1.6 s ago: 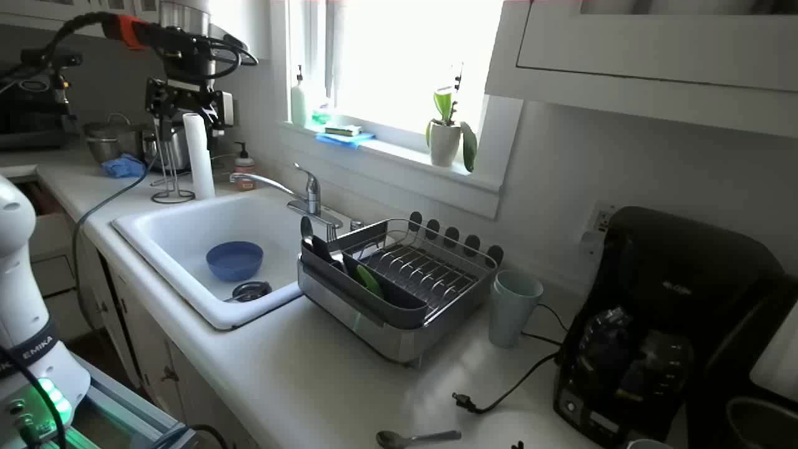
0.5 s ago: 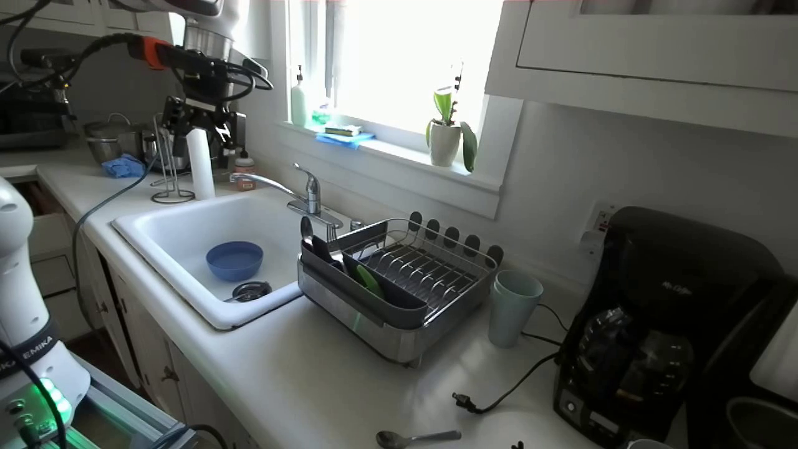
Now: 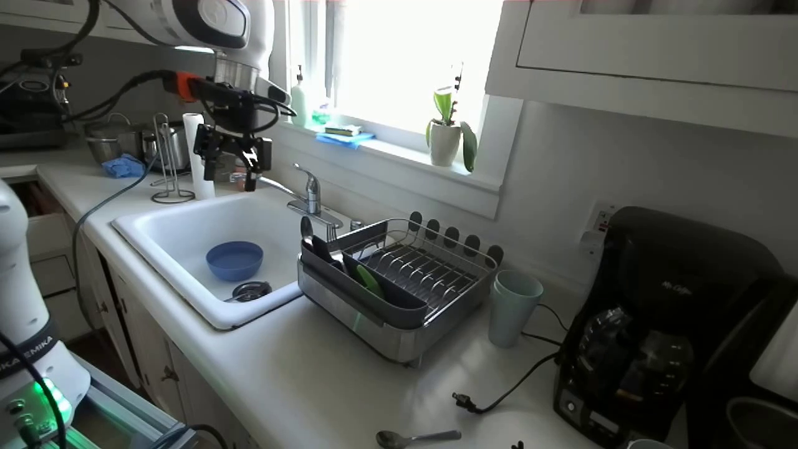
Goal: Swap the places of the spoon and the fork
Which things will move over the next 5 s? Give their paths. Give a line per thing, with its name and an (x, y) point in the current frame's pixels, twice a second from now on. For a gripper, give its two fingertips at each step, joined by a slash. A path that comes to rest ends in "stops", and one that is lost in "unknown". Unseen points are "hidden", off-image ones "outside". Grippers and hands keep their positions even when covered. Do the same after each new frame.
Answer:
metal spoon: (318, 249) (318, 249) (318, 249) (318, 249) (318, 249) (318, 249) (324, 252) (329, 227) (334, 199) (339, 170) (341, 190)
gripper: (249, 190)/(212, 181) (272, 210)/(237, 201) (274, 212)/(240, 202) (301, 210)/(267, 205) (307, 227)/(281, 223) (305, 237)/(297, 235) (310, 235)/(309, 235) (314, 211)/(312, 210) (321, 168)/(319, 168) (322, 151)/(321, 151) (322, 152)/(321, 152)

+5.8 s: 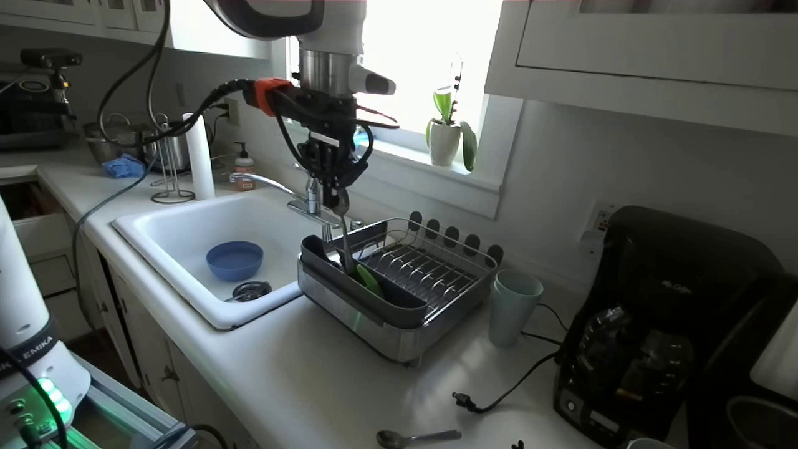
metal spoon: (345, 227) (361, 245) (358, 266) (358, 272) (358, 274) (358, 274) (358, 274) (358, 274) (359, 274) (365, 275) (369, 276)
metal fork: (343, 264) (343, 264) (343, 264) (343, 264) (343, 264) (343, 264) (343, 264) (343, 264) (345, 263) (347, 254) (343, 235)
gripper: (332, 207)/(330, 206) (348, 225)/(346, 224) (346, 248)/(344, 247) (365, 248)/(343, 240) (367, 225)/(331, 211) (347, 221)/(318, 208) (335, 228)/(309, 215) (326, 232)/(315, 227) (328, 228)/(327, 227) (333, 217)/(332, 216) (324, 191)/(323, 190)

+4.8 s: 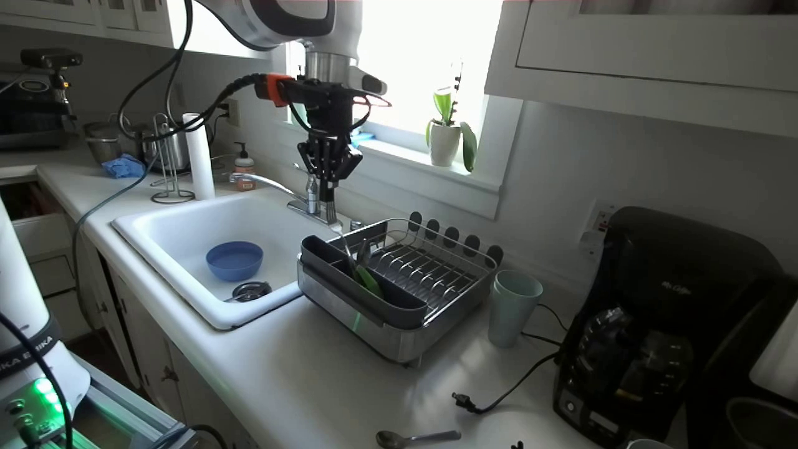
metal fork: (347, 246) (337, 220) (332, 200) (325, 191) (311, 194) (300, 205) (303, 224) (310, 240) (315, 248) stops
gripper: (328, 201)/(327, 201) (318, 176)/(317, 175) (311, 155)/(310, 155) (302, 147)/(301, 146) (292, 145)/(290, 145) (279, 158)/(278, 158) (290, 178)/(289, 178) (297, 203)/(296, 203) (310, 208)/(294, 200) (327, 206)/(297, 190) (336, 202)/(305, 187)

